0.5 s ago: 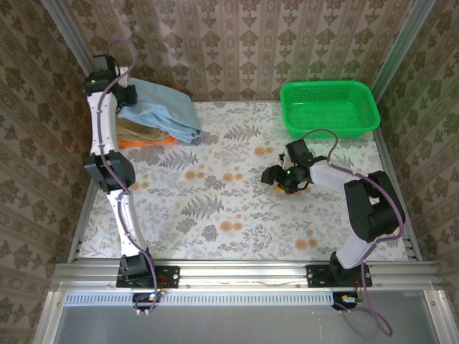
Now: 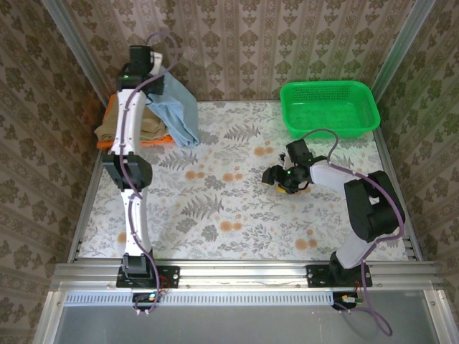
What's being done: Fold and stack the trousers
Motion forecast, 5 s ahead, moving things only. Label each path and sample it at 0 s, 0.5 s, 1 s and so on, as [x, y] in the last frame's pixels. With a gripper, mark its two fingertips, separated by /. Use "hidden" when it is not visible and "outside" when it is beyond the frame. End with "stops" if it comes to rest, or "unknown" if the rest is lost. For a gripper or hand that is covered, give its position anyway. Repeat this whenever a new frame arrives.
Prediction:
light blue trousers: [172, 109] [165, 92] [158, 75] [144, 89] [131, 104] [120, 115] [117, 115] stops
robot's left gripper: [151, 83]/[153, 83] [177, 76]/[179, 77] [131, 59]/[134, 60] [102, 113]/[106, 111] [94, 86]/[121, 83] [143, 98]/[166, 105] [142, 124]/[157, 129] [139, 120]/[154, 123] [142, 129]/[155, 132] [140, 125]/[157, 129] [147, 132]/[148, 132]

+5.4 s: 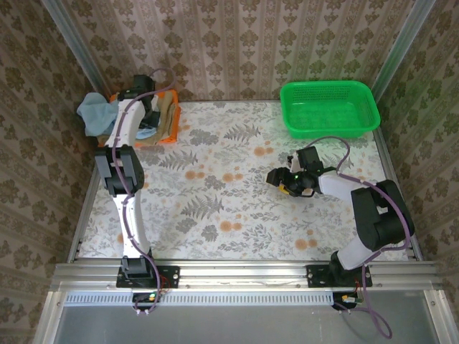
robot's left gripper: [146, 125]/[147, 125] [146, 123]/[158, 126] [148, 133]/[154, 134] [149, 130]/[150, 130] [158, 132]/[159, 132] [129, 103]/[154, 100] [105, 141]/[123, 131] [105, 121]/[127, 109] [128, 173]/[153, 165] [130, 173]/[155, 168] [135, 164]/[159, 162]
robot's right gripper: [267, 181]/[279, 188] [267, 181]/[279, 188] [267, 181]/[279, 188] [268, 180]/[279, 187] [268, 181]/[280, 187] [270, 177]/[283, 183] [270, 179]/[282, 185] [272, 169]/[285, 176] [281, 151]/[306, 151] [306, 160]/[331, 159] [303, 163]/[326, 161]

